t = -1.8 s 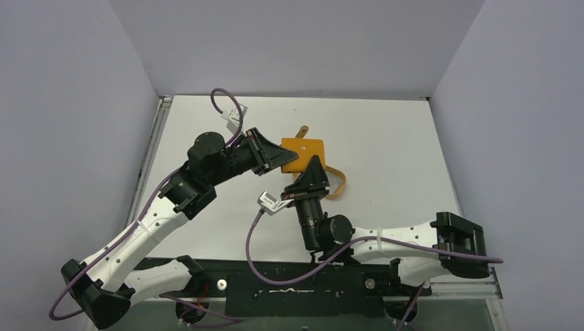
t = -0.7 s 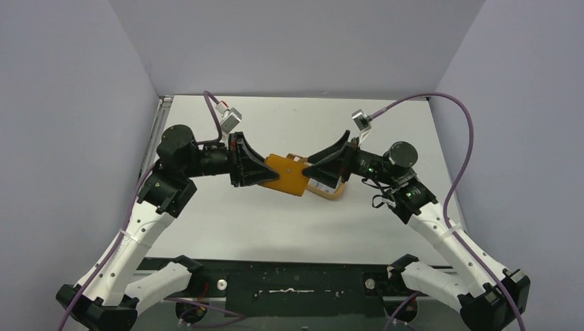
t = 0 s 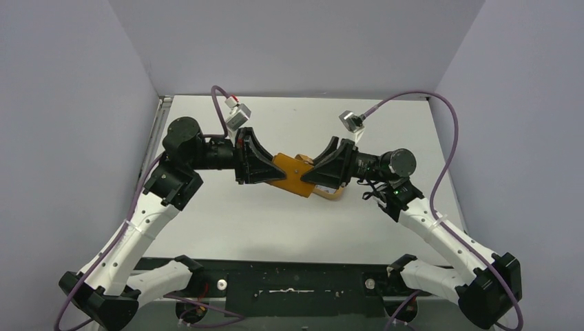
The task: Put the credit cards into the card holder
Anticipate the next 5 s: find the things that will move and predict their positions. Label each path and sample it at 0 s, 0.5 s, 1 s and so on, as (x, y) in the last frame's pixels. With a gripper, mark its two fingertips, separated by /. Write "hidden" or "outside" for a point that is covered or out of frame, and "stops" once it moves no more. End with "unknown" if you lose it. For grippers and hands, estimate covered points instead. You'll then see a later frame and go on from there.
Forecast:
orange leather card holder: (291, 175) (293, 171) (296, 163) (301, 159) (307, 155) (296, 157) (290, 163) stops
robot's left gripper: (286, 169)/(286, 173) (287, 160)/(288, 181) (292, 151)/(295, 153) (297, 147)/(297, 147) (305, 149)/(304, 149) (288, 150)/(289, 150) (284, 156)/(286, 156) stops
robot's right gripper: (301, 176)/(298, 172) (299, 173)/(299, 171) (296, 165)/(298, 163) (306, 161)/(308, 159) (310, 158)/(312, 156) (323, 166)/(336, 155) (311, 155)/(324, 147) (311, 153)/(318, 149) (308, 155)/(312, 153) stops

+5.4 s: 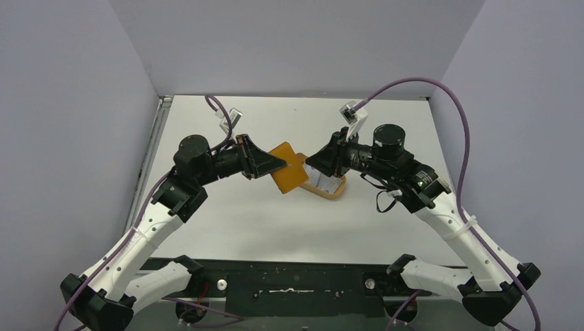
robot's right gripper: (306, 160)/(309, 158) (305, 162)/(313, 157) (309, 160)/(312, 159) (310, 158)/(315, 155) (309, 158)/(313, 155) (309, 158)/(313, 156) (309, 159)/(312, 157) (312, 158)/(313, 158) (307, 164)/(308, 163) (298, 168)/(299, 167) (295, 171)/(296, 170)

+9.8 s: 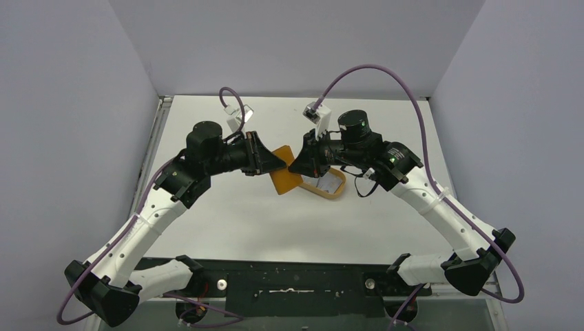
orange leather card holder: (284, 170) (284, 169) (284, 168) (285, 167) (285, 166) (285, 166) (287, 169) (282, 173) (273, 191) (270, 212) (274, 210)
robot's left gripper: (283, 163)/(286, 163) (283, 162)/(286, 162) (284, 161)/(286, 161) (284, 159)/(287, 159) (284, 160)/(287, 159) (285, 159)/(288, 159) (288, 162)/(291, 161) (283, 171)/(286, 171) (270, 176)/(273, 176) (268, 206)/(271, 205) (270, 205)/(273, 204)
robot's right gripper: (289, 169)/(290, 168) (288, 168)/(289, 167) (287, 167)/(288, 166) (287, 165)/(289, 164) (287, 166)/(288, 165) (287, 166)/(288, 165) (289, 167)/(290, 166) (284, 180)/(295, 175) (298, 180)/(321, 168) (315, 180)/(342, 174) (327, 171)/(356, 169)

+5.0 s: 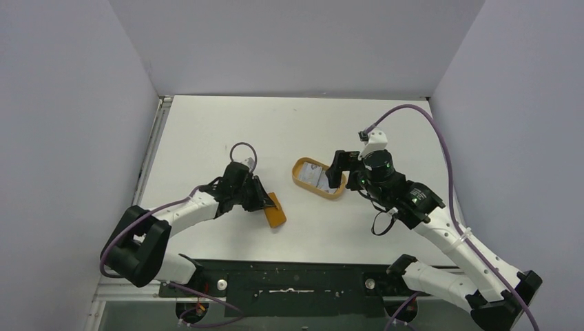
orange leather card holder: (274, 210) (286, 210) stops
robot's left gripper: (270, 205)/(273, 204) (284, 205)/(287, 204) (266, 211)/(281, 207) (288, 199)/(289, 199) (293, 202)/(294, 202) (289, 207)/(290, 207) (289, 206)/(290, 205) (290, 201)/(291, 200) (287, 209)/(288, 209) (286, 211)/(287, 210) (282, 213)/(283, 212)
robot's right gripper: (327, 172)/(356, 169) (318, 185)/(345, 179) (316, 189)/(343, 182) (315, 194)/(340, 188) stops

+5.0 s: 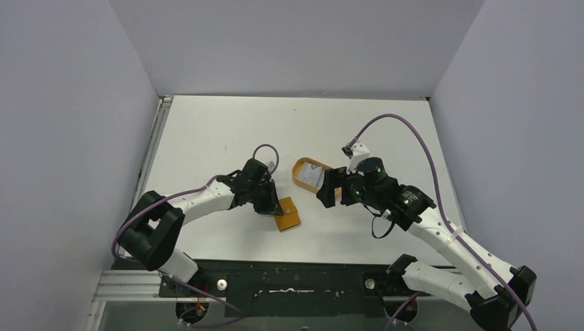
robot's left gripper: (281, 212)/(283, 212) (251, 204)/(268, 201) (245, 222)/(265, 215) (268, 214)/(280, 209) (276, 212)/(286, 210) (259, 206)/(279, 202) (239, 185)/(266, 179) (218, 159)/(246, 150) (180, 137)/(212, 127) (182, 141)/(217, 141) (176, 114)/(214, 115)
robot's right gripper: (318, 195)/(343, 188) (319, 195)/(345, 188) (319, 194)/(345, 189) (322, 193)/(348, 189) (325, 194)/(351, 190) (327, 190)/(355, 188) (337, 159)/(364, 167) (353, 112)/(386, 122) (378, 111)/(423, 118) (391, 129)/(432, 134) (375, 113)/(419, 115)

